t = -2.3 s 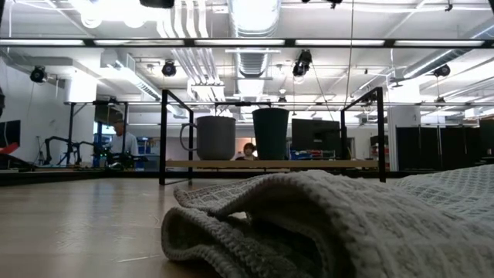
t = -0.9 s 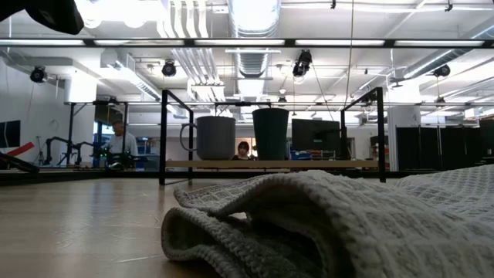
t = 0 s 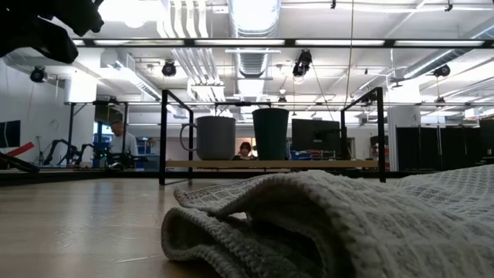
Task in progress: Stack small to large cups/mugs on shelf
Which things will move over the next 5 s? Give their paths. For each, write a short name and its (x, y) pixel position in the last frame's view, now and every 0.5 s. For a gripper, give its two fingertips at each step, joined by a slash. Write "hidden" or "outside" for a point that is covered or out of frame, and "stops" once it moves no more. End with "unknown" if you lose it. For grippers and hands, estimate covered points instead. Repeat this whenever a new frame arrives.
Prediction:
tall dark gray tumbler: hidden hidden (103, 135) (178, 133) (185, 135) (192, 137) (197, 140) (204, 159) (205, 166) (198, 166) (193, 166)
robot's left gripper: outside outside (133, 109)/(133, 109) (180, 108)/(180, 108) (183, 111)/(183, 111) (190, 117)/(190, 117) (207, 109)/(204, 107) (217, 98)/(215, 96) (213, 98)/(212, 96) (180, 103)/(180, 100) (172, 134)/(172, 133)
robot's right gripper: outside outside outside outside outside outside outside outside (306, 2)/(306, 5) (294, 27)/(295, 30) (271, 76)/(272, 79)

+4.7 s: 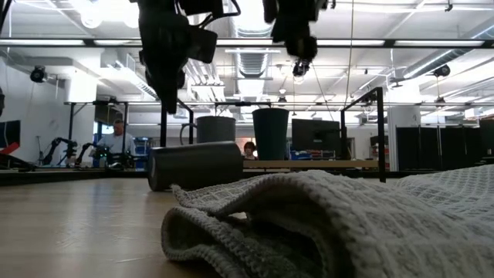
tall dark gray tumbler: (195, 166) (192, 166) (191, 166) (191, 166) (191, 166) (191, 166) (191, 166) (190, 166) (189, 164) (199, 157) (213, 147)
robot's left gripper: (174, 111)/(173, 108) (171, 138)/(171, 137) (183, 140)/(184, 139) (190, 140)/(191, 138) (192, 135)/(192, 133) (191, 130)/(192, 128) (182, 138)/(182, 137) (180, 139)/(180, 139) stops
robot's right gripper: (274, 39)/(275, 42) (258, 80)/(260, 83) (254, 106)/(256, 109) (248, 116)/(250, 119) (248, 119)/(249, 122) (239, 118)/(245, 129) (229, 145)/(237, 155) (215, 142)/(222, 152) (208, 144)/(212, 150) (207, 137)/(207, 137) (221, 125)/(221, 125)

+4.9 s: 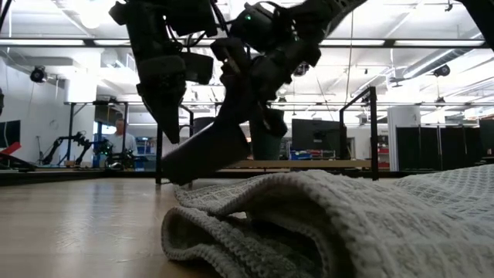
tall dark gray tumbler: (206, 152) (240, 129) (259, 101) (281, 81) (302, 78) (314, 86) (324, 95) (327, 101) (330, 105) (328, 110) (326, 115)
robot's left gripper: (177, 141)/(177, 140) (172, 133)/(172, 131) (171, 104)/(171, 102) (169, 98)/(168, 95) (168, 98)/(168, 95) (162, 101)/(161, 98) (162, 101)/(162, 98) (162, 101)/(162, 98) (163, 101)/(163, 98) (205, 79)/(206, 75) (256, 58)/(258, 55)
robot's right gripper: (215, 129)/(215, 129) (248, 103)/(248, 103) (254, 72)/(254, 72) (300, 54)/(300, 54) (306, 54)/(306, 54) (327, 63)/(327, 63) (336, 79)/(336, 79) (342, 91)/(342, 91) (342, 91)/(342, 91) (338, 90)/(338, 90) (336, 103)/(336, 103)

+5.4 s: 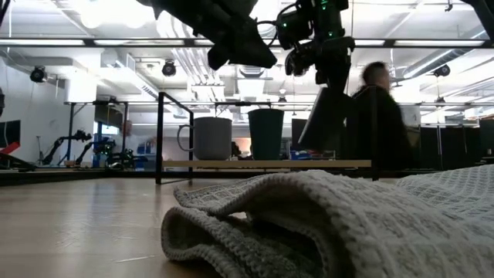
tall dark gray tumbler: (325, 119) (330, 124) (329, 126) (323, 129) stops
robot's left gripper: (270, 61)/(273, 58) (273, 57)/(275, 54) (273, 56)/(276, 53) (272, 57)/(275, 54) (272, 57)/(275, 54) (268, 44)/(271, 40) outside outside outside outside outside
robot's right gripper: (337, 105)/(337, 105) (340, 109)/(340, 109) (340, 109)/(340, 110) (328, 111)/(328, 111) (327, 110)/(326, 110) (311, 76)/(312, 77) (298, 34)/(300, 36) outside (336, 3)/(337, 6) (331, 8)/(332, 12) (339, 20)/(339, 24)

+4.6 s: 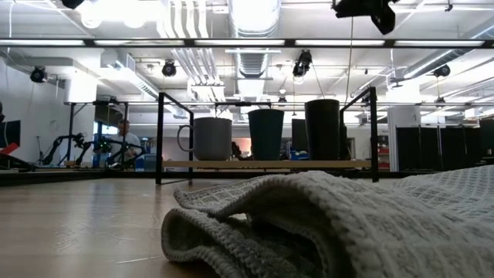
robot's left gripper: outside (120, 3)/outside (113, 14)/(112, 7) (113, 12)/(112, 6) (114, 14)/(112, 8) (115, 25)/(113, 20) (120, 50)/(119, 45) (129, 65)/(128, 59) (129, 75)/(128, 70) (129, 81)/(128, 77) (131, 91)/(130, 88)
robot's right gripper: (334, 11)/(335, 15) (339, 19)/(339, 23) (350, 13)/(350, 18) (361, 16)/(360, 20) (366, 34)/(365, 38) (376, 35)/(375, 39) (378, 41)/(377, 46) (376, 52)/(375, 56) (374, 76)/(374, 80) (374, 92)/(374, 96) (376, 110)/(376, 114)

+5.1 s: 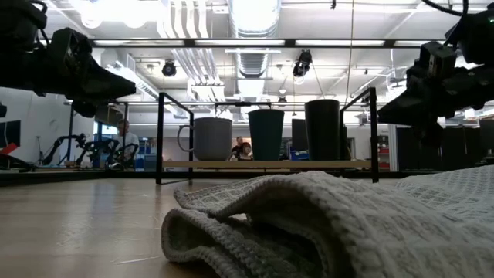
robot's left gripper: (131, 94)/(130, 91) (133, 100)/(132, 97) (133, 99)/(132, 96) (131, 83)/(130, 79) (129, 70)/(128, 65) (130, 74)/(129, 70) stops
robot's right gripper: (377, 114)/(377, 119) (377, 122)/(378, 126) (377, 118)/(377, 122) (378, 86)/(378, 91) (381, 71)/(380, 76) stops

